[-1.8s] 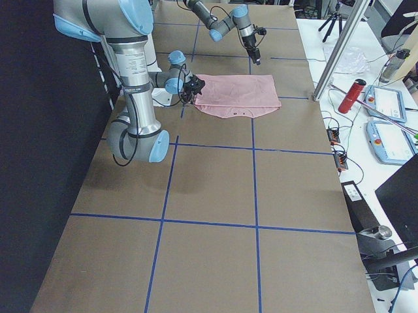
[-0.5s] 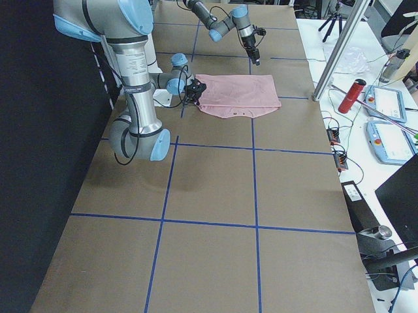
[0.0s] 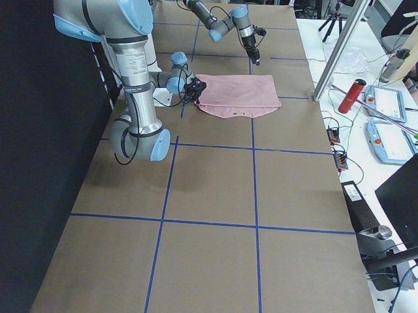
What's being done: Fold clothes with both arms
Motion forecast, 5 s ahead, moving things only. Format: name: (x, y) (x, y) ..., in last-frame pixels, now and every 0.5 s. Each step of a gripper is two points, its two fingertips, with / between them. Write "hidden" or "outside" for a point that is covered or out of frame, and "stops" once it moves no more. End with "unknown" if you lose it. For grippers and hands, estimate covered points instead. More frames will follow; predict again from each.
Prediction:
pink garment: (237, 95) (237, 95) (237, 95) (237, 95) (237, 95) (235, 95) (231, 94) (227, 93) (226, 93) (231, 94) (235, 94)
robot's left gripper: (255, 65)/(258, 66) (247, 65)/(250, 66) (219, 66)/(223, 69) (206, 70)/(209, 74) (200, 73)/(203, 77) (196, 75)/(198, 78) (197, 77)/(197, 77) (195, 68)/(195, 68) (198, 55)/(198, 55) (224, 55)/(224, 56) (238, 62)/(238, 62)
robot's right gripper: (198, 103)/(198, 104) (198, 101)/(198, 101) (197, 99)/(197, 100) (197, 99)/(197, 100) (197, 99)/(197, 99) (197, 99)/(197, 99) (197, 99)/(197, 99) (193, 95)/(193, 95) (195, 85)/(195, 86) (227, 86)/(227, 86) (244, 94)/(243, 94)

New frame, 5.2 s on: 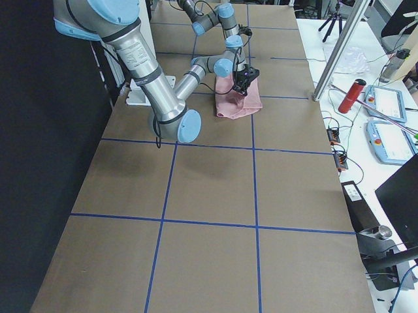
robot's left gripper: (241, 64)/(241, 64) (247, 67)/(247, 67) (259, 69)/(260, 70) (264, 60)/(266, 63) (262, 41)/(263, 45) (256, 15)/(255, 18) outside/(240, 1) outside outside outside outside/(228, 1)
robot's right gripper: (245, 95)/(245, 96) (247, 97)/(247, 97) (261, 104)/(259, 106) (283, 101)/(275, 112) (290, 122)/(285, 136) (285, 155)/(285, 174) (247, 180)/(250, 203) (227, 188)/(228, 211) (219, 194)/(219, 218) (213, 201)/(212, 225) (212, 202)/(210, 226)

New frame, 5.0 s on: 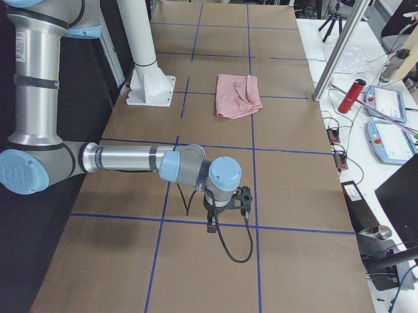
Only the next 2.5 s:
robot's right gripper: (212, 202)/(210, 226) (212, 202)/(211, 226) (213, 200)/(213, 224) (215, 198)/(215, 221) (215, 195)/(216, 219) (217, 194)/(219, 218)

